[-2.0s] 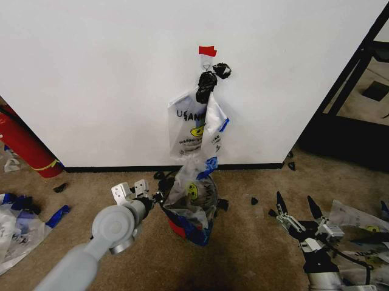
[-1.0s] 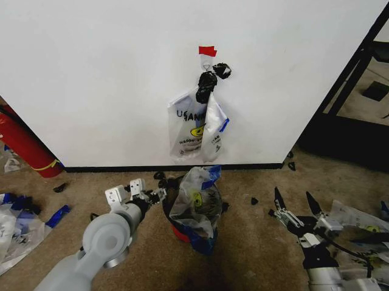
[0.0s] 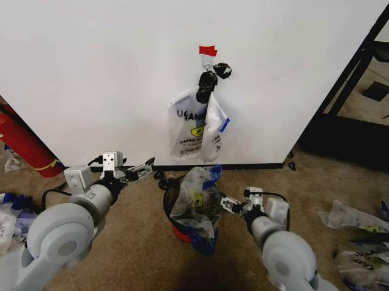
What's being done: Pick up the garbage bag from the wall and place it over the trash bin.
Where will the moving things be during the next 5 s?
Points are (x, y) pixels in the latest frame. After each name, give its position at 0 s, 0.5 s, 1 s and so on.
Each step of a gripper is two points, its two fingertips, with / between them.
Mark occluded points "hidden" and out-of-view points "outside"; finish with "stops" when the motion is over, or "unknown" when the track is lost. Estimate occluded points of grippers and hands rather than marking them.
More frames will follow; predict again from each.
translucent smiley garbage bag with blue edge: (198, 208) (198, 208) (198, 208) (195, 209) (198, 209) (203, 203) (206, 207) (212, 209) (216, 210) stops
red and black trash bin: (192, 208) (192, 208) (192, 208) (190, 207) (191, 205) (196, 199) (200, 203) (206, 205) (210, 206) (213, 206) (213, 206)
robot's left gripper: (127, 159)/(152, 158) (129, 163)/(155, 162) (130, 165)/(155, 163) (128, 165)/(153, 162) (130, 164)/(155, 162) (142, 166)/(168, 169) (178, 193)/(200, 211) (220, 163)/(240, 183) (223, 167)/(240, 184) (231, 174)/(242, 185) (233, 179)/(235, 180)
robot's right gripper: (246, 198)/(223, 194) (235, 201)/(212, 195) (225, 201)/(212, 198) (216, 202)/(214, 202) (215, 204)/(215, 204) (230, 200)/(229, 200) (226, 202)/(225, 202) (233, 203)/(233, 203) (237, 202)/(237, 202) (240, 204)/(240, 204) (241, 204)/(241, 204)

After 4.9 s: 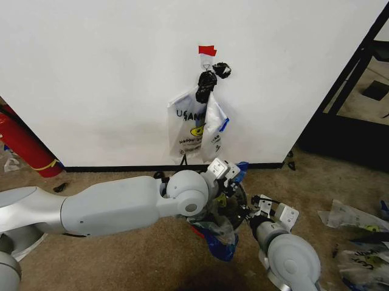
translucent smiley garbage bag with blue edge: (219, 210) (218, 207) (216, 205) (215, 202) (214, 201) (217, 198) (221, 197) (225, 198) (224, 198) (228, 195) (228, 193)
red and black trash bin: (214, 206) (211, 206) (212, 205) (213, 205) (214, 203) (217, 200) (222, 199) (226, 200) (226, 200) (229, 199) (230, 197)
robot's left gripper: (233, 178)/(237, 182) (219, 165)/(219, 165) (196, 155)/(196, 155) (179, 166)/(179, 166) (162, 175)/(164, 175) (165, 167)/(181, 171) (191, 183)/(215, 188) (207, 202)/(224, 207) (216, 207)/(219, 208) (209, 201)/(209, 201) (188, 200)/(189, 200)
robot's right gripper: (240, 204)/(240, 204) (238, 205)/(238, 205) (237, 206)/(236, 206) (239, 199)/(239, 199) (242, 191)/(242, 191) (247, 192)/(247, 192) (250, 190)/(250, 190) (253, 192)/(253, 192) (253, 192)/(253, 192) (255, 193)/(255, 192) (260, 191)/(259, 191)

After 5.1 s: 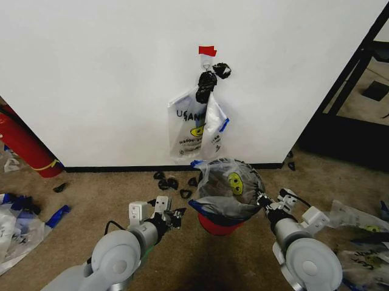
robot's left gripper: (186, 204)/(186, 204) (179, 197)/(179, 197) (185, 196)/(193, 193) (193, 202)/(203, 198) (200, 198)/(203, 197) (200, 196)/(200, 196) (189, 202)/(190, 202) (196, 220)/(196, 220) (194, 217)/(194, 217) (181, 210)/(193, 209) (193, 188)/(206, 190)

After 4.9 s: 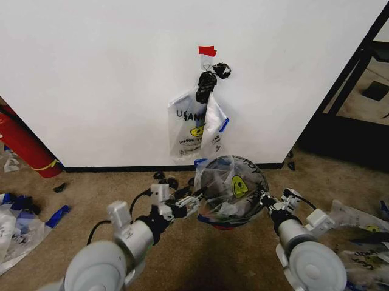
translucent smiley garbage bag with blue edge: (230, 191) (230, 188) (234, 187) (236, 186) (235, 185) (232, 185) (230, 185) (229, 184) stops
robot's left gripper: (187, 189)/(202, 189) (216, 180)/(218, 181) (240, 176)/(240, 176) (233, 177)/(233, 177) (231, 181)/(231, 181) (231, 183)/(231, 183) (230, 184)/(230, 184) (226, 185)/(226, 185) (222, 177)/(222, 177) (234, 183)/(234, 183) (231, 187)/(231, 187)
robot's right gripper: (261, 188)/(261, 188) (261, 185)/(261, 185) (266, 185)/(265, 184) (269, 182)/(269, 182) (266, 182)/(266, 182) (263, 182)/(263, 182) (262, 182)/(261, 182) (260, 183)/(259, 182) (262, 181)/(262, 181) (261, 181)/(261, 181) (257, 180)/(257, 180)

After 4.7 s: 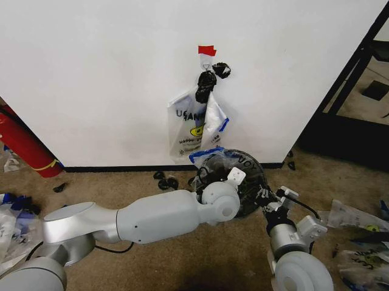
robot's left gripper: (233, 185)/(233, 185) (233, 186)/(233, 186) (234, 184)/(234, 184) (238, 191)/(238, 191) (231, 177)/(237, 180) (204, 167)/(220, 176) (210, 176)/(215, 179) (205, 171)/(205, 172) (202, 174)/(202, 174) (209, 173)/(211, 176) (207, 175)/(210, 177)

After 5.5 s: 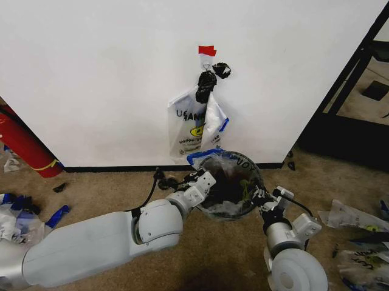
translucent smiley garbage bag with blue edge: (226, 184) (226, 184) (225, 184) (224, 184) (222, 185) (219, 186) (214, 192) (205, 200) (200, 203) stops
red and black trash bin: (229, 186) (229, 186) (228, 185) (227, 185) (226, 187) (222, 189) (219, 195) (210, 202) (204, 205) stops
robot's left gripper: (207, 172)/(209, 175) (203, 171)/(209, 178) (203, 173)/(203, 173) (199, 167)/(199, 167) (186, 176)/(186, 176) (185, 170)/(187, 170) (164, 165)/(180, 171) (140, 175)/(167, 177) (137, 182)/(166, 181) (133, 183)/(162, 182) (132, 191)/(161, 189)
robot's right gripper: (257, 182)/(257, 182) (257, 182)/(257, 182) (256, 181)/(256, 181) (257, 182)/(257, 182) (255, 181)/(255, 181) (251, 183)/(251, 183) (250, 188)/(250, 188) (232, 196)/(232, 195) (228, 200)/(223, 197) (244, 194)/(228, 187) (282, 197)/(253, 198)

